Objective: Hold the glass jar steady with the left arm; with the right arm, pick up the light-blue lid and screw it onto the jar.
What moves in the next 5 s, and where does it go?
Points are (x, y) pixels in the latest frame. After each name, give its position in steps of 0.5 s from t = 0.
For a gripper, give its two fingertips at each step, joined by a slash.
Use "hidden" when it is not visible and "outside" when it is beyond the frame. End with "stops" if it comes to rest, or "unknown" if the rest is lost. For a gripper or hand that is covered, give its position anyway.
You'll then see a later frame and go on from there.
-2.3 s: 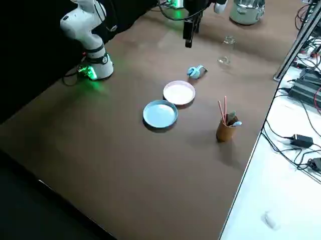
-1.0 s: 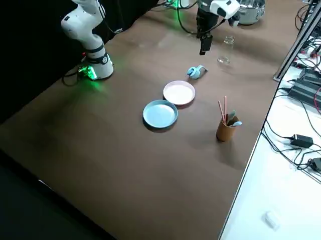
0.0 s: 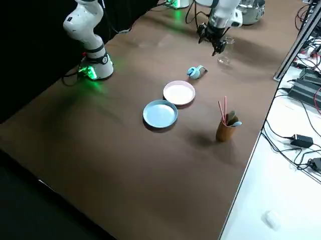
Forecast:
left gripper: (213, 56)/(199, 43) (210, 60)/(196, 49) (208, 64)/(194, 56) (205, 69)/(191, 60) (202, 72)/(190, 63) (199, 73)/(190, 64) (197, 75)/(190, 66) (196, 77)/(191, 68) (195, 79)/(191, 70) stops
right gripper: outside outside (242, 10)/(234, 5) (241, 15)/(231, 8) (241, 18)/(230, 10) (241, 19)/(229, 11) (239, 20)/(228, 12) (235, 21)/(227, 16) (231, 22)/(225, 19) (231, 25)/(224, 22) (231, 28)/(224, 25)

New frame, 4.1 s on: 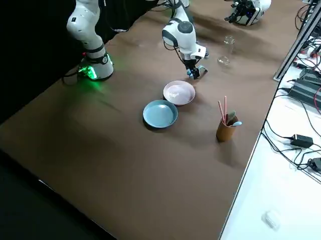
light-blue lid: (196, 72) (196, 72) (196, 72) (197, 69) (202, 62) (208, 53) (214, 43) (218, 37) (221, 31) (222, 28) (223, 26)
left gripper: (195, 79)/(191, 70) (195, 78)/(191, 71) (195, 78)/(192, 71) (196, 76)/(193, 70) (201, 69)/(197, 63) (209, 58)/(203, 53) (218, 47)/(208, 43) (222, 41)/(212, 36) (225, 35)/(216, 29) (227, 32)/(217, 27) (228, 29)/(217, 25)
right gripper: (231, 23)/(225, 20) (231, 26)/(224, 23) (231, 29)/(224, 26) (231, 32)/(224, 28) (231, 34)/(224, 30) (231, 36)/(223, 31) (231, 38)/(222, 33) (231, 39)/(221, 33) (232, 40)/(220, 34) (232, 42)/(218, 37) (233, 44)/(217, 39)

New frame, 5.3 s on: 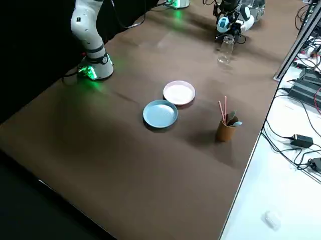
light-blue lid: (224, 24) (224, 25) (228, 26) (232, 26) (232, 27) (231, 30) (230, 32) (228, 33) (227, 33) (228, 35) (229, 36)
left gripper: (229, 27)/(218, 24) (230, 28)/(218, 26) (234, 29)/(222, 27) (238, 28)/(226, 27) (238, 30)/(226, 29) (237, 32)/(225, 31) (236, 34)/(224, 33) (234, 34)/(222, 33) (233, 35)/(221, 33) (234, 36)/(222, 34) (235, 38)/(223, 36)
right gripper: (233, 45)/(216, 41) (235, 47)/(218, 42) (235, 51)/(219, 45) (234, 56)/(220, 49) (233, 59)/(219, 52) (232, 60)/(217, 55) stops

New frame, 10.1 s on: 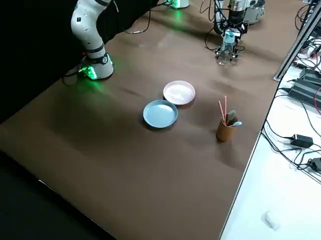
left gripper: (241, 38)/(221, 33) (238, 35)/(224, 27) (236, 31)/(228, 22) (234, 36)/(231, 25) (232, 37)/(233, 26) (230, 37)/(233, 28) (229, 38)/(233, 29) (229, 39)/(232, 31) (228, 40)/(232, 32) stops

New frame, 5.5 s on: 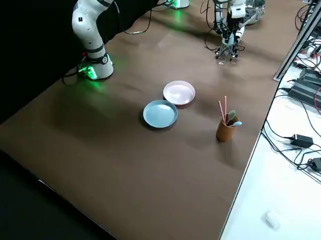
left gripper: (226, 41)/(233, 34) (225, 40)/(235, 37) (223, 39)/(236, 39) (223, 39)/(237, 41) (222, 39)/(237, 43) (222, 40)/(238, 47) (222, 43)/(238, 52) (220, 53)/(238, 58) (217, 62)/(237, 63) (206, 67)/(228, 63) (198, 71)/(221, 62)

